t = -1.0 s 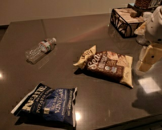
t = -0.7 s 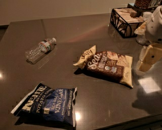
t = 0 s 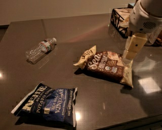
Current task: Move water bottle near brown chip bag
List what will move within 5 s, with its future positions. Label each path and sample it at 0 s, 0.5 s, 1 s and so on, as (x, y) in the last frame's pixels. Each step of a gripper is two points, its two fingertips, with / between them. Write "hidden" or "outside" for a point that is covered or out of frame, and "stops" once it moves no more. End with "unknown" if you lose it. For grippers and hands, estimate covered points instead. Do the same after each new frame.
clear plastic water bottle: (40, 50) (40, 50) (40, 50) (40, 50) (40, 50) (40, 50) (40, 50) (41, 50) (44, 50) (51, 49) (58, 50)
robot gripper: (126, 62)/(121, 25) (110, 52)/(104, 19) (92, 45)/(83, 14) (76, 48)/(62, 19) (66, 50)/(49, 24) (59, 52)/(40, 31) (53, 55)/(31, 37) (50, 55)/(36, 42) (50, 52)/(42, 44) (56, 52)/(48, 44) (63, 52)/(56, 44)

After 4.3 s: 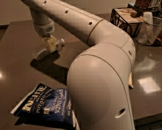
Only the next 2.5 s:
clear plastic water bottle: (48, 49) (56, 50) (63, 50) (69, 51) (72, 52) (69, 53)
robot gripper: (53, 52)/(46, 44) (61, 52)/(53, 44) (69, 53)/(61, 44) (75, 54)/(67, 45) (77, 55)/(69, 45) (78, 57)/(64, 40)

